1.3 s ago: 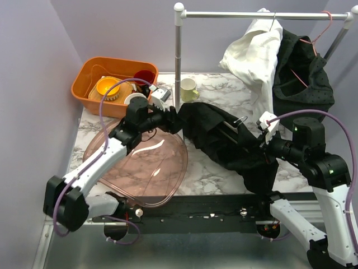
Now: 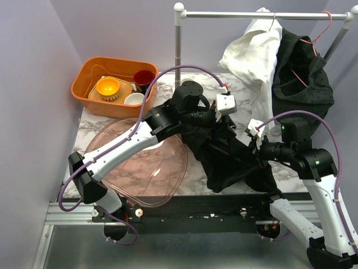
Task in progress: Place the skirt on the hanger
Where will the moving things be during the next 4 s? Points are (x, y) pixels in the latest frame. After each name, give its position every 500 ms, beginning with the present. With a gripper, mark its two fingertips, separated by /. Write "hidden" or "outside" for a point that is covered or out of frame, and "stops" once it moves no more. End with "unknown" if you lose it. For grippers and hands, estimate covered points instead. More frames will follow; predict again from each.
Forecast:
black skirt: (228, 156) (227, 143) (225, 129) (225, 99) (219, 71) (213, 60) (215, 64) (221, 75) (214, 67)
dark hanger with metal hook: (225, 141) (228, 130) (232, 117) (232, 87) (226, 54) (219, 39) (217, 35) (217, 43) (219, 38)
white garment: (256, 63) (256, 63) (256, 63) (257, 63) (260, 65) stops
robot's left gripper: (236, 128)/(237, 134) (234, 136)/(232, 140) (180, 107)/(188, 135) (163, 128)/(175, 148) (158, 133)/(171, 152) (158, 134)/(171, 152) (155, 136)/(169, 153) (123, 118)/(144, 127) (117, 121)/(138, 129)
robot's right gripper: (240, 156)/(240, 156) (240, 164)/(240, 163) (249, 145)/(249, 145) (249, 102)/(250, 102) (233, 72)/(233, 72) (224, 53)/(224, 53) (215, 60)/(234, 55) (303, 112)/(339, 108) (308, 115)/(342, 118)

